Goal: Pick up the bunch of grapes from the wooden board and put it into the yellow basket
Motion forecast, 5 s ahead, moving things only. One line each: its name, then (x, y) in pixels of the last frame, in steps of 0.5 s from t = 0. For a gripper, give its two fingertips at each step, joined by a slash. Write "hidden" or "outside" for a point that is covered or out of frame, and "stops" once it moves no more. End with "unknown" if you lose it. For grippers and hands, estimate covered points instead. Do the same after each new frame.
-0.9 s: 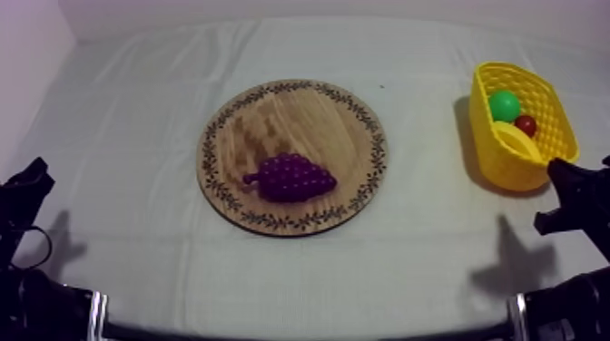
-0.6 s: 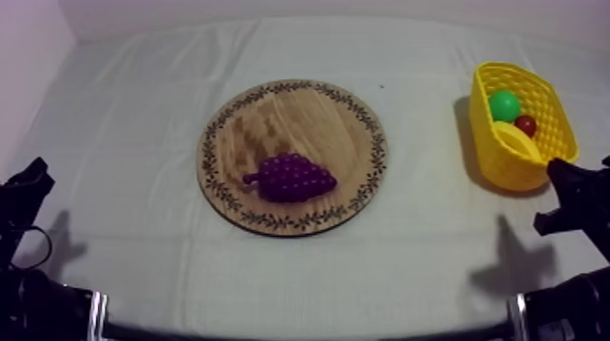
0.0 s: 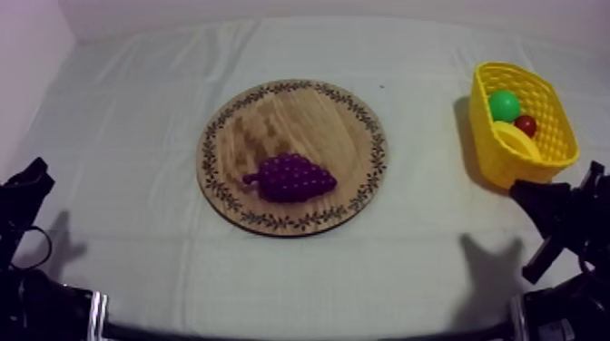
purple grape bunch: (292, 178) (292, 178) (292, 178) (292, 178) (292, 178) (292, 178) (292, 178) (291, 177) (289, 175) (280, 131) (281, 71)
robot's right gripper: (521, 189)/(521, 188) (509, 146)/(509, 146) (423, 50)/(423, 50) (316, 55)/(316, 53) (307, 109)/(315, 39) (303, 157)/(310, 87) (309, 191)/(314, 128) (301, 195)/(307, 136) (301, 190)/(306, 148) (293, 154)/(301, 111) (292, 96)/(306, 47)

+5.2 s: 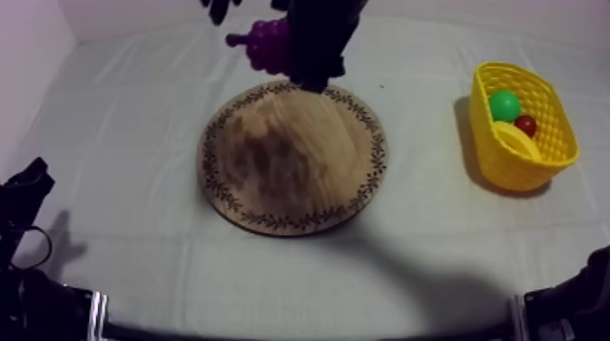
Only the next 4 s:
purple grape bunch: (284, 49) (397, 49) (510, 49) (525, 88) (516, 135) (514, 140) stops
robot's right gripper: (303, 78)/(319, 30) (399, 39)/(425, 8) (507, 52)/(536, 36) (541, 91)/(570, 80) (516, 121)/(553, 106) (522, 115)/(565, 98) (543, 103)/(563, 94) (551, 99)/(552, 99) (550, 137)/(551, 137)

